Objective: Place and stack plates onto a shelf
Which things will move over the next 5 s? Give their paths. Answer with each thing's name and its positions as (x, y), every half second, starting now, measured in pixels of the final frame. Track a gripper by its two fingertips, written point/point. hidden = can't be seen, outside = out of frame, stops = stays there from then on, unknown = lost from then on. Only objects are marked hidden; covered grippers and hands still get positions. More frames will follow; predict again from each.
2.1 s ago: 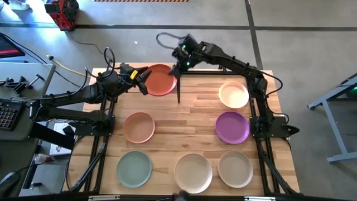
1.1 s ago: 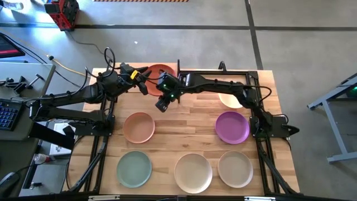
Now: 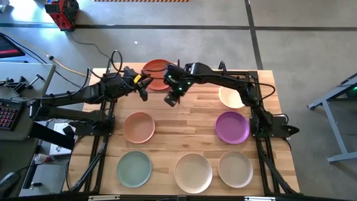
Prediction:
purple plate: (232, 127) (232, 127) (232, 127) (232, 127) (232, 127) (233, 127) (221, 121) (209, 107) (196, 85) (188, 75) (189, 78)
robot's left gripper: (151, 75)/(154, 78) (147, 76)/(149, 79) (149, 81)/(150, 84) (148, 81)/(150, 84) (148, 81)/(150, 84) (148, 81)/(150, 84) (148, 81)/(150, 84) (145, 83)/(148, 85) (146, 90)/(148, 92) (149, 89)/(151, 90) (149, 72)/(150, 72)
robot's right gripper: (170, 101)/(172, 98) (194, 105)/(196, 102) (210, 122)/(213, 120) (215, 134)/(218, 132) (216, 135)/(219, 134) (218, 135)/(218, 134) (208, 127)/(208, 127) (199, 113)/(199, 113) (192, 95)/(192, 95) (190, 90)/(190, 90) (193, 85)/(193, 85)

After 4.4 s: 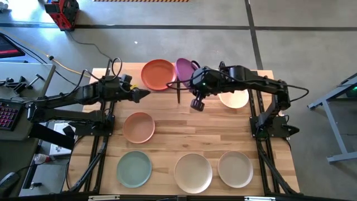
purple plate: (187, 74) (189, 77) (190, 80) (190, 84) (189, 90) (188, 92) (189, 92) (189, 92) (189, 91) (188, 90) (188, 87)
robot's left gripper: (149, 91)/(150, 92) (149, 76)/(150, 76) (157, 73)/(158, 74) (166, 83)/(168, 84) (168, 87)/(169, 87) (168, 90)/(169, 90) (169, 89)/(171, 89) stops
robot's right gripper: (190, 90)/(190, 90) (192, 86)/(192, 86) (195, 90)/(195, 90) (200, 101)/(200, 101) (199, 107)/(199, 107) (199, 106)/(199, 106) (199, 106)/(199, 106) (199, 107)/(199, 107) (199, 106)/(199, 106) (198, 103)/(198, 103) (196, 102)/(196, 102)

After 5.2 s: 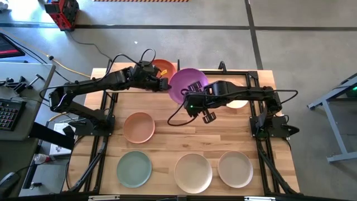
purple plate: (188, 87) (187, 86) (186, 85) (180, 79) (165, 70) (157, 67) (158, 69) (159, 72) stops
robot's left gripper: (170, 88)/(171, 88) (170, 86)/(171, 86) (170, 85)/(170, 85) (162, 77)/(162, 77) (148, 71)/(148, 71) (140, 72)/(140, 72) (142, 74)/(142, 74) (141, 74)/(142, 73) (142, 74)/(144, 74) (141, 75)/(144, 74) (145, 79)/(148, 78)
robot's right gripper: (196, 102)/(196, 102) (195, 102)/(195, 102) (196, 101)/(194, 97) (199, 93)/(197, 88) (200, 93)/(198, 88) (199, 96)/(197, 90) (199, 96)/(198, 91) (199, 97)/(198, 92) (199, 97)/(198, 92) (199, 97)/(198, 92) (200, 101)/(200, 96)

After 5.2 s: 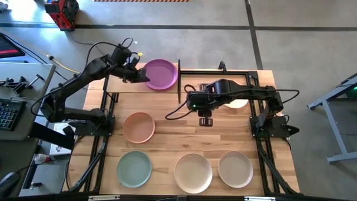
beige plate: (193, 173) (193, 173) (193, 173) (193, 173) (193, 173) (193, 173) (192, 173) (191, 173) (190, 170) (187, 158) (182, 131)
robot's left gripper: (147, 82)/(150, 81) (154, 91)/(155, 93) (156, 111)/(157, 114) (157, 116)/(157, 118) (157, 110)/(156, 113) (155, 109)/(154, 112) (155, 110)/(154, 113) (155, 110)/(154, 113) (155, 107)/(154, 110) (156, 98)/(155, 100) (154, 75)/(155, 77)
robot's right gripper: (200, 111)/(200, 105) (200, 124)/(202, 119) (194, 148)/(195, 142) (186, 152)/(187, 146) (186, 154)/(186, 149) (189, 156)/(188, 151) (191, 157)/(191, 153) (191, 155)/(191, 155) (190, 151)/(190, 151) (188, 140)/(188, 140) (185, 113)/(185, 113)

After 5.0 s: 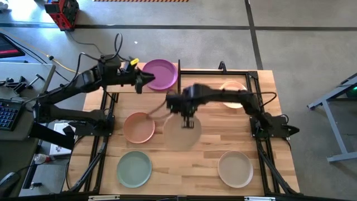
beige plate: (182, 131) (178, 98) (167, 80) (162, 66) (159, 67) (159, 69) (159, 70) (159, 71) (159, 72) stops
robot's left gripper: (154, 75)/(155, 77) (147, 63)/(150, 65) (146, 62)/(149, 64) (145, 60)/(147, 62) (144, 60)/(147, 61) (145, 60)/(147, 62) (145, 60)/(147, 62) (145, 60)/(148, 62) (145, 60)/(148, 62) (137, 68)/(140, 69) (136, 73)/(139, 75)
robot's right gripper: (185, 113)/(185, 113) (185, 83)/(185, 83) (178, 66)/(178, 66) (175, 54)/(175, 54) (174, 61)/(174, 61) (173, 63)/(173, 63) (174, 65)/(174, 65) (172, 66)/(175, 65) (172, 66)/(175, 66) (173, 66)/(176, 66) (170, 75)/(172, 74)

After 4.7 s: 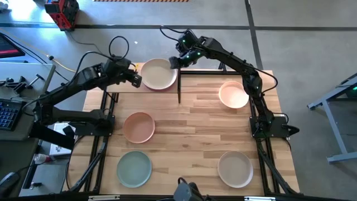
dusty pink plate: (139, 127) (139, 127) (139, 127) (139, 127) (139, 127) (139, 127) (139, 127) (139, 128) (140, 128) (142, 127) (140, 117)
robot's left gripper: (134, 71)/(137, 72) (135, 79)/(138, 81) (125, 98)/(128, 100) (125, 111)/(127, 113) (124, 117)/(127, 118) (125, 117)/(128, 119) (126, 118)/(128, 119) (127, 119)/(130, 121) (128, 121)/(128, 121) (130, 120)/(130, 120) (127, 109)/(127, 109)
robot's right gripper: (171, 68)/(174, 68) (173, 82)/(175, 81) (175, 97)/(177, 95) (173, 104)/(176, 101) (172, 108)/(174, 105) stops

